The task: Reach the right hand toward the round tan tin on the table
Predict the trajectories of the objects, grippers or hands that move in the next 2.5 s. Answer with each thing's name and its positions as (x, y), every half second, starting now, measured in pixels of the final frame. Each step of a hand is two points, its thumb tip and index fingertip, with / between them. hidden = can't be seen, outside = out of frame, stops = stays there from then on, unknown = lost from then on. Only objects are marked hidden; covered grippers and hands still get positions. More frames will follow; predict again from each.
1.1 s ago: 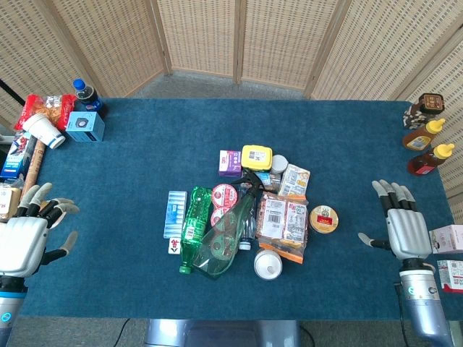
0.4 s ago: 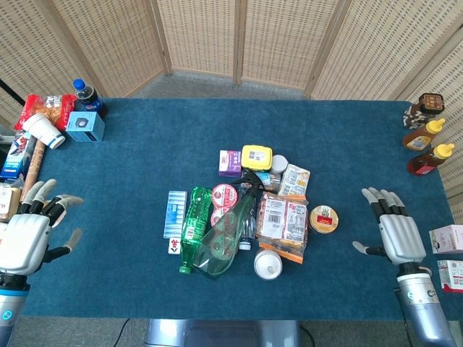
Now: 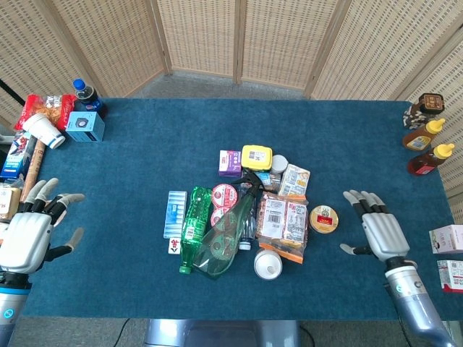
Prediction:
round tan tin: (323, 219) (323, 219) (323, 219) (325, 220) (332, 211) (330, 192)
left robot hand: (81, 229)/(56, 180) (79, 230)/(54, 181) (73, 231)/(47, 183) (70, 231)/(42, 184) (73, 231)/(47, 183) (75, 234)/(49, 186)
right robot hand: (341, 246)/(344, 193) (322, 244)/(317, 194) (316, 241)/(309, 193) (315, 235)/(313, 206) (320, 225)/(320, 198) (315, 207)/(318, 177)

